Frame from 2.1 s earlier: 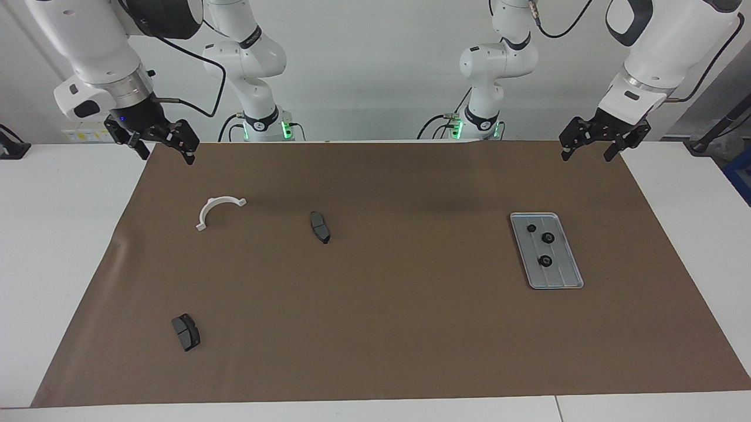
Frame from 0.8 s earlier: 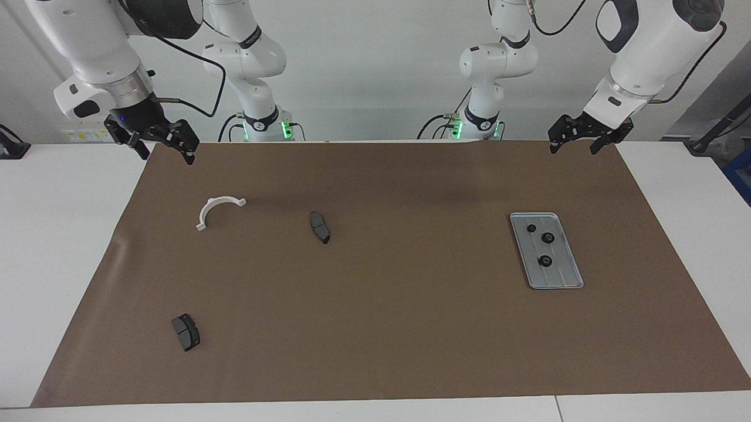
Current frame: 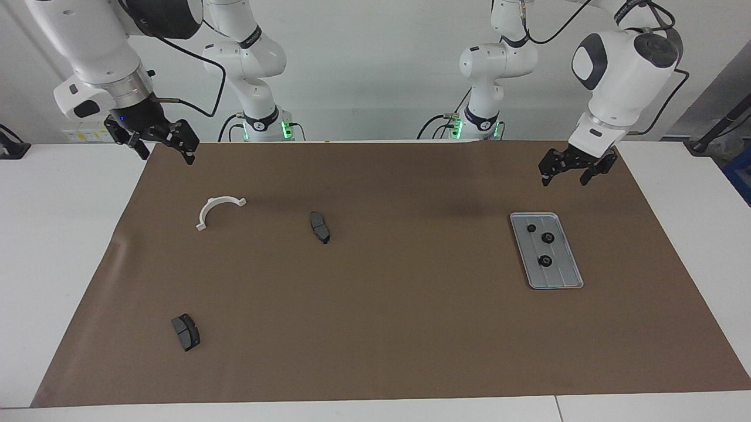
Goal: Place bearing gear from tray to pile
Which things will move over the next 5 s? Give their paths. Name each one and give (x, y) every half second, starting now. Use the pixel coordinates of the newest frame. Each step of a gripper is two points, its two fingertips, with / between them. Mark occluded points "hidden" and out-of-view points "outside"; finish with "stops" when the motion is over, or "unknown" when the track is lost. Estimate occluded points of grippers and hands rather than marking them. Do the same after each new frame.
black bearing gear: (544, 260) (544, 260) (544, 260) (544, 260) (544, 260) (544, 260) (544, 260) (544, 260) (546, 261) (533, 264) (486, 257)
robot's left gripper: (548, 185)/(584, 183) (540, 221)/(574, 220) (541, 238)/(566, 237) (544, 255)/(568, 253) (541, 261)/(565, 259) (539, 261)/(561, 260) (537, 261)/(557, 260) (540, 262)/(552, 261) (540, 262)/(552, 261) (542, 265)/(555, 264) (467, 259)/(479, 258)

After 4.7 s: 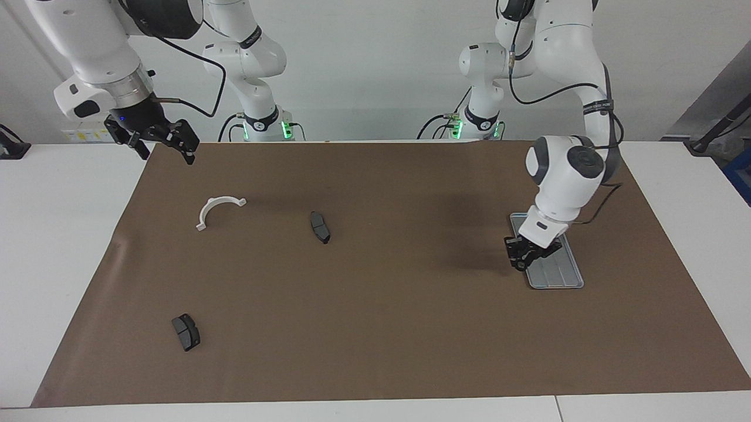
black bearing gear: (520, 265) (454, 250) (395, 239) (382, 250) stops
robot's left gripper: (516, 265)/(529, 264) (434, 251)/(445, 249) (386, 239)/(398, 238) (372, 245)/(391, 244) (436, 256)/(460, 252) (496, 247)/(518, 247) (526, 239)/(547, 239) (540, 235)/(559, 234) (542, 237)/(560, 235) (548, 239)/(566, 237) (543, 241)/(560, 238)
robot's right gripper: (147, 156)/(189, 160) (147, 156)/(189, 160) (144, 165)/(186, 170) (147, 167)/(188, 172) (186, 187)/(228, 187) (291, 236)/(328, 234) (350, 245)/(384, 243) (365, 255)/(396, 253) (367, 254)/(395, 252) (370, 254)/(391, 252) (375, 254)/(389, 253)

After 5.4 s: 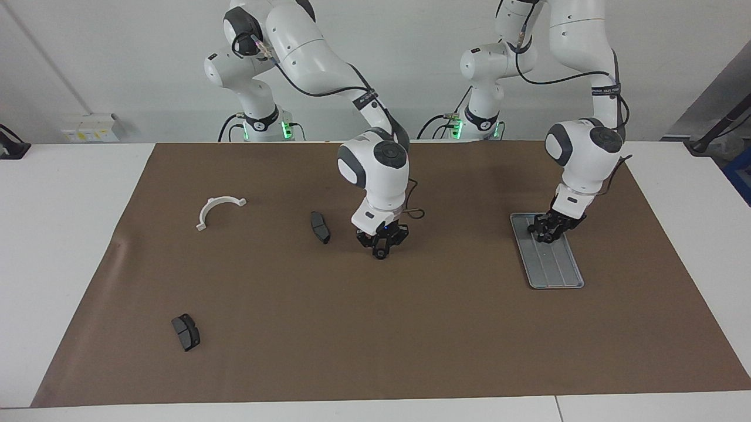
black bearing gear: (380, 253) (317, 263) (233, 277) (208, 275) stops
black bearing gear: (547, 237) (547, 237) (540, 246) (470, 241) (414, 238) (387, 255) (384, 261) stops
robot's left gripper: (543, 241)/(558, 238) (545, 241)/(556, 239) (534, 251)/(545, 249) (464, 244)/(476, 243) (405, 235)/(418, 236) (383, 249)/(405, 250) (417, 250)/(441, 249) (484, 240)/(507, 239) (522, 226)/(542, 226) stops
robot's right gripper: (374, 253)/(385, 253) (309, 262)/(322, 262) (222, 275)/(236, 275) (197, 273)/(210, 272) (201, 275)/(213, 275) (196, 276)/(220, 274) (205, 260)/(241, 259) (294, 248)/(330, 248) (352, 260)/(385, 261) (364, 259)/(397, 259) (365, 259)/(396, 259)

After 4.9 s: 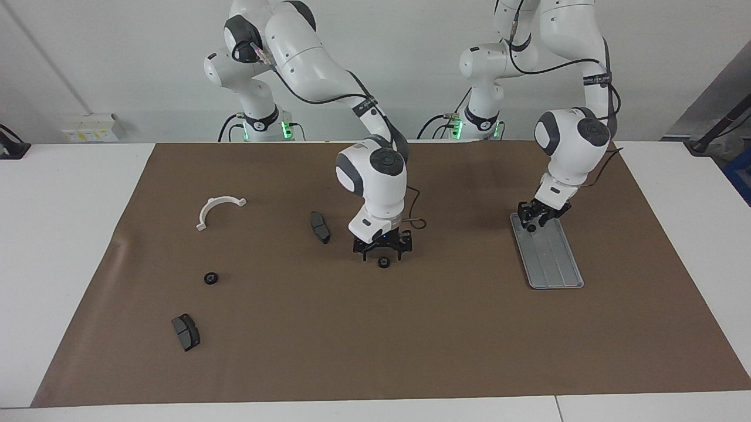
black bearing gear: (384, 261) (384, 261) (384, 261) (384, 261) (384, 261) (354, 264) (286, 259) (247, 254) stops
small black bearing gear: (530, 227) (530, 227) (530, 227) (530, 228) (530, 230) (533, 236) (489, 240) (425, 242) (400, 250) (394, 261) (393, 264)
robot's left gripper: (526, 227)/(542, 226) (531, 231)/(546, 229) (528, 232)/(542, 230) (529, 235)/(541, 233) (531, 235)/(539, 234) (535, 240)/(542, 238) (489, 248)/(496, 246) (422, 241)/(429, 239) (388, 257)/(399, 255) (394, 251)/(417, 246) (508, 196)/(531, 187)
robot's right gripper: (366, 259)/(397, 259) (368, 260)/(392, 260) (372, 262)/(392, 262) (373, 262)/(393, 262) (377, 263)/(389, 262) (357, 268)/(369, 268) (266, 259)/(279, 258) (242, 253)/(254, 253) (236, 254)/(248, 253) (233, 255)/(256, 253) (252, 250)/(289, 249)

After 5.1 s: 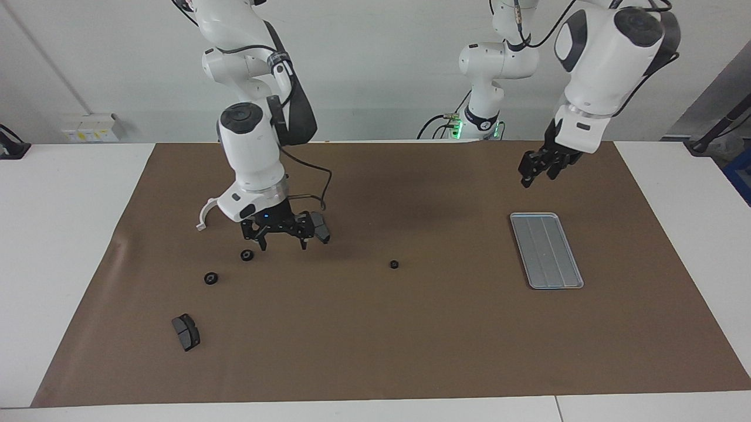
small black bearing gear: (393, 264) (393, 264) (393, 264) (393, 264) (393, 264) (393, 264) (393, 264) (393, 264) (393, 264) (387, 266) (349, 271)
robot's left gripper: (527, 184)/(551, 176) (555, 169)/(584, 161) (563, 179)/(599, 172) stops
robot's right gripper: (265, 248)/(302, 247) (337, 254)/(372, 253) (373, 259)/(406, 259) (374, 263)/(407, 262) (381, 264)/(406, 263) (385, 266)/(400, 266) (386, 266)/(400, 265) (386, 266)/(400, 265) (386, 266)/(400, 265) (389, 266)/(397, 266) (358, 271)/(367, 272)

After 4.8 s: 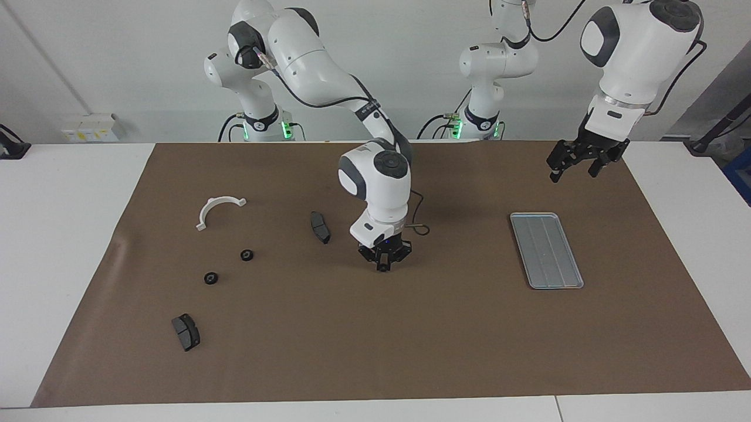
small black bearing gear: (383, 267) (293, 277) (232, 293) (238, 295) stops
robot's right gripper: (379, 268)/(387, 269) (291, 276)/(301, 277) (228, 294)/(237, 294) (232, 296)/(243, 296) (211, 291)/(247, 290) (176, 248)/(216, 249) (151, 197)/(191, 200) (140, 162)/(183, 165) (146, 154)/(188, 157) stops

